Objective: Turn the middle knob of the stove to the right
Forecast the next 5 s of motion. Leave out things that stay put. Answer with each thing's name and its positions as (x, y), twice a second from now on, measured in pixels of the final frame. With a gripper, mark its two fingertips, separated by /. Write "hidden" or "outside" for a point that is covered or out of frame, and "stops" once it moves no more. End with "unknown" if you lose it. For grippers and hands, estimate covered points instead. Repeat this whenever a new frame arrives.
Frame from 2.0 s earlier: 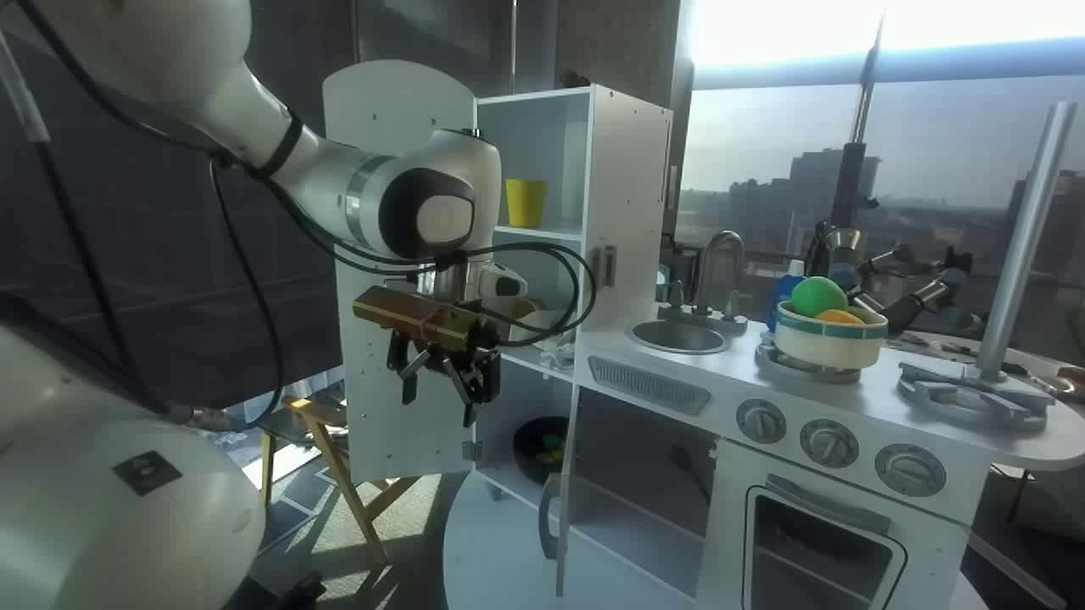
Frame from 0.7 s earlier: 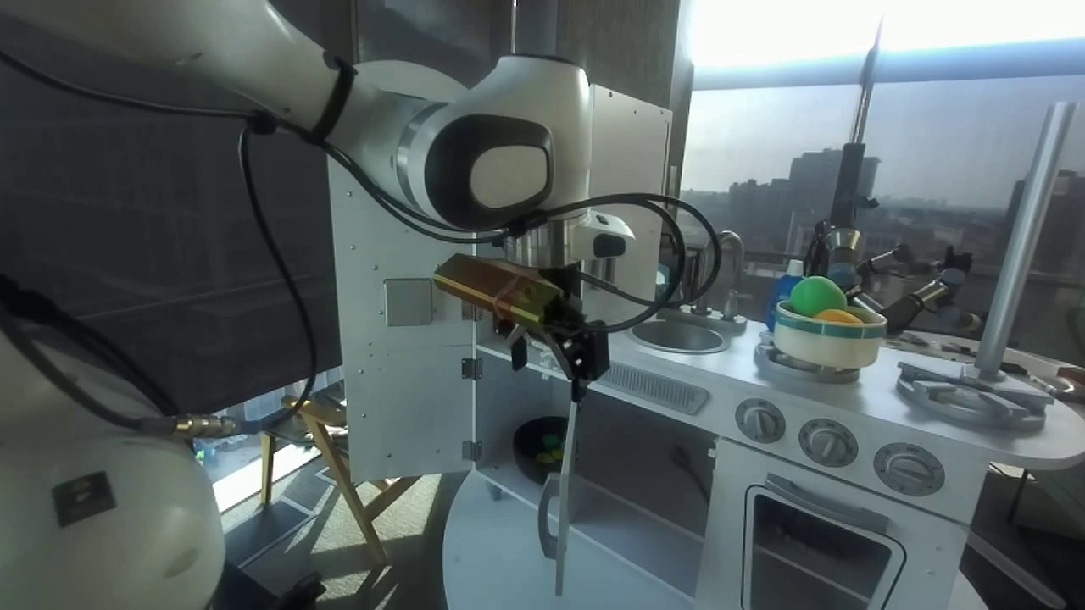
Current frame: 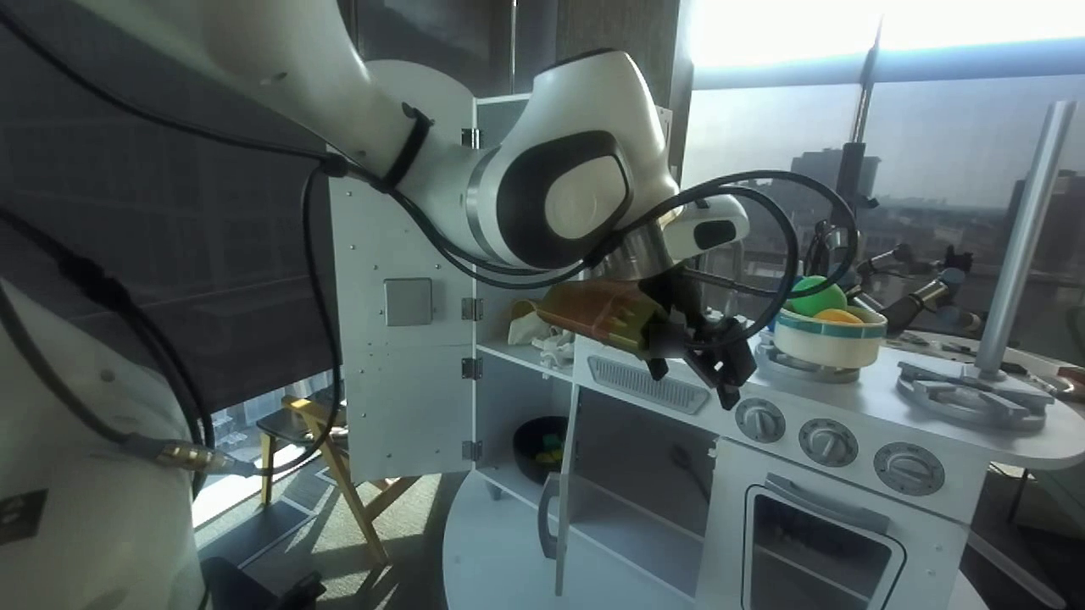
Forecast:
gripper: (730, 402)/(664, 378) (716, 418)/(656, 394) (715, 418)/(654, 394) (698, 435)/(630, 412) (746, 438)/(678, 405) (795, 467)/(721, 434) (838, 472)/(756, 442) (865, 484)/(776, 454) (864, 482)/(774, 453) (867, 476)/(778, 452) (862, 459)/(776, 441)

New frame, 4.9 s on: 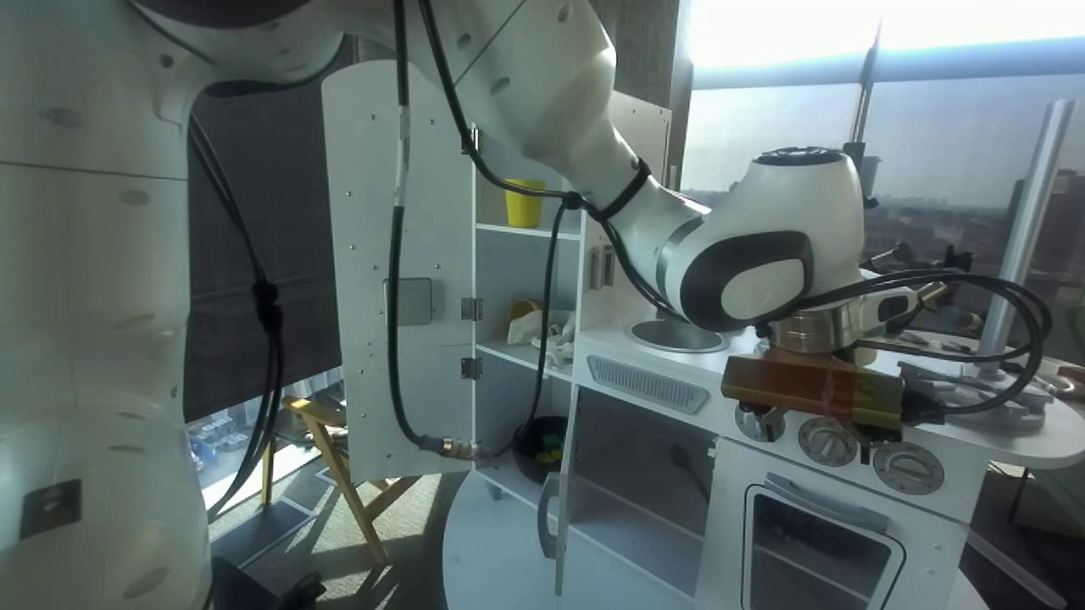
small white cabinet door with gray handle: (563, 485) (563, 485) (563, 485) (561, 485) (559, 485) (555, 483) (549, 482) (544, 481) stops
gripper: (862, 458)/(776, 440) (860, 469)/(788, 455) (847, 468)/(812, 462) (842, 469)/(808, 460) (842, 468)/(808, 460) (823, 468)/(809, 465) (781, 453)/(760, 444) (818, 465)/(754, 430) (848, 473)/(768, 429) (846, 468)/(802, 447) (840, 463)/(818, 454)

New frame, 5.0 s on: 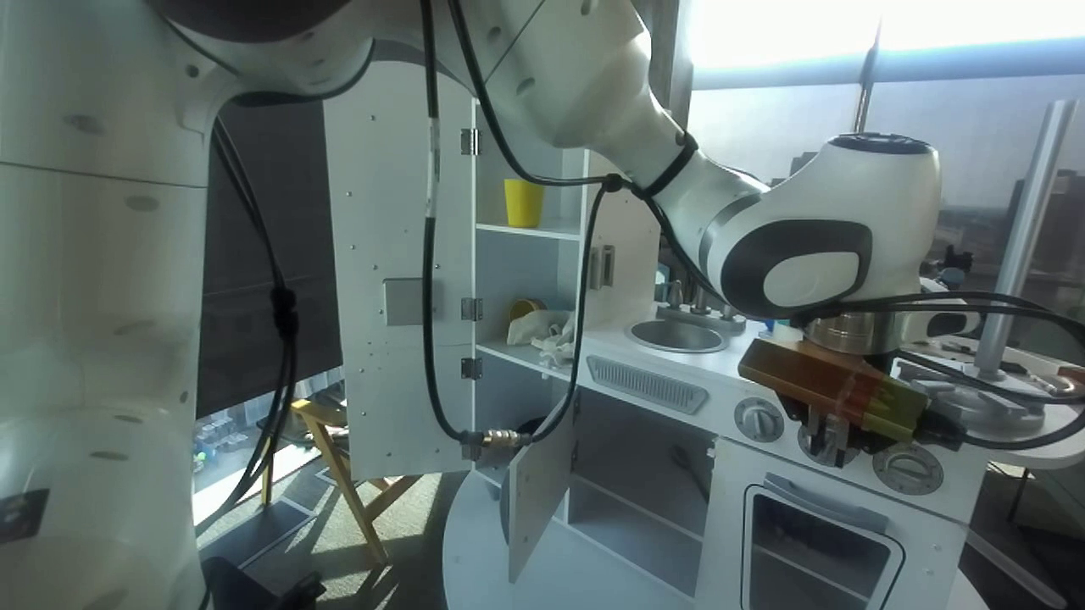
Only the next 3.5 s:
gripper: (840, 463)/(818, 454) (882, 479)/(811, 449) (839, 467)/(808, 454) (829, 465)/(813, 457) (824, 464)/(811, 454) (821, 466)/(809, 456) (830, 482)/(800, 460) (819, 502)/(744, 464)

